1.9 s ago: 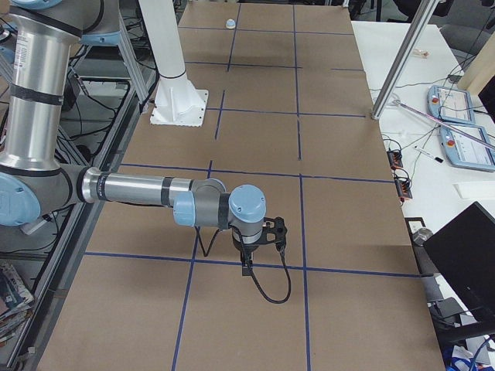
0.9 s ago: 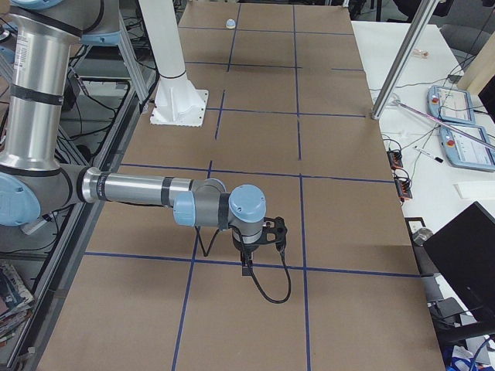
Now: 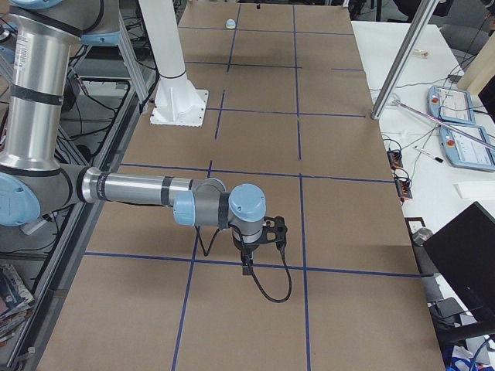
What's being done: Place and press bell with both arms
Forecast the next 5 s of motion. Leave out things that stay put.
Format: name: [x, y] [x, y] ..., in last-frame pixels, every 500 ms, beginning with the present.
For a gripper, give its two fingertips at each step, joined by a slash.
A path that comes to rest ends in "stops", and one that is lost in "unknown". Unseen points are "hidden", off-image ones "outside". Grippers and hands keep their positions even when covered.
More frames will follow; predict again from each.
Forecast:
small blue and white bell: [230, 24] [230, 24] [230, 24] [230, 24] [230, 24] [230, 24] [230, 24] [234, 23] [243, 21] [252, 19] [261, 18]
robot's left gripper: [262, 4]/[258, 10] [246, 14]/[241, 20] [238, 18]/[233, 24] [235, 18]/[230, 25] [233, 20]/[228, 26] [234, 22]/[228, 28] [233, 23]/[227, 29] [233, 25]/[228, 29] [240, 21]/[236, 25] [251, 18]/[248, 23] [263, 19]/[260, 24]

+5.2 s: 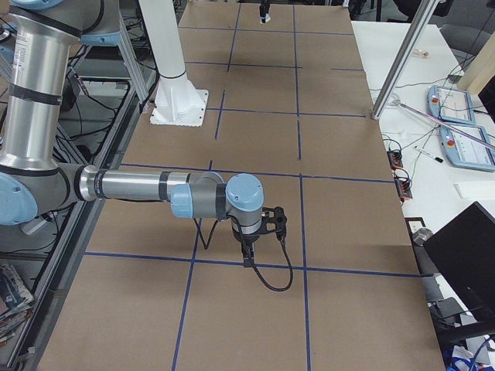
small blue and white bell: [265, 18] [270, 37] [276, 59] [286, 90] [290, 106] stops
robot's left gripper: [266, 19]/[264, 24] [274, 29]/[272, 35] [276, 59]/[277, 66] [288, 93]/[290, 101] [288, 104]/[290, 113] [288, 104]/[291, 114] [292, 98]/[296, 110] [297, 78]/[299, 89] [291, 44]/[289, 53] [292, 13]/[287, 22] outside/[281, 2]
robot's right gripper: [247, 235]/[249, 262] [247, 235]/[248, 262] [247, 235]/[248, 262] [247, 235]/[249, 262] [247, 236]/[248, 263] [247, 236]/[249, 263] [249, 234]/[251, 261] [251, 221]/[254, 248] [268, 196]/[273, 221] [282, 171]/[290, 192] [286, 139]/[294, 157]

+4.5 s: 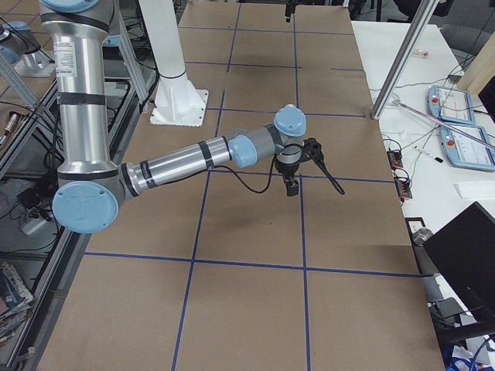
robot's left gripper: [292, 15]/[287, 23] outside/[281, 4] outside outside outside stops
robot's right gripper: [282, 173]/[290, 194] [286, 142]/[294, 160] [289, 113]/[293, 129] [295, 96]/[296, 107] [292, 99]/[292, 99] [291, 104]/[291, 104] [291, 105]/[291, 105] [289, 106]/[289, 106] [291, 102]/[291, 102] [299, 95]/[299, 96] [311, 109]/[312, 120]

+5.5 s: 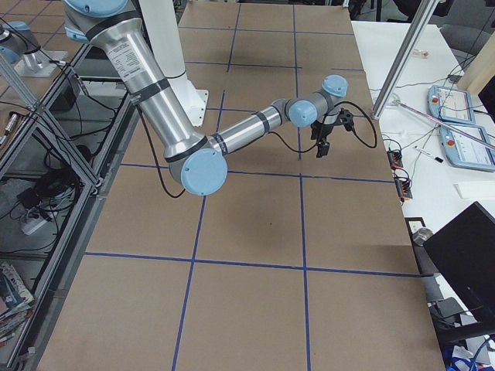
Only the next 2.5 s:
robot's right gripper: [313, 141]/[318, 158] [295, 187]/[304, 207] [267, 239]/[274, 265] [256, 244]/[258, 271] stops

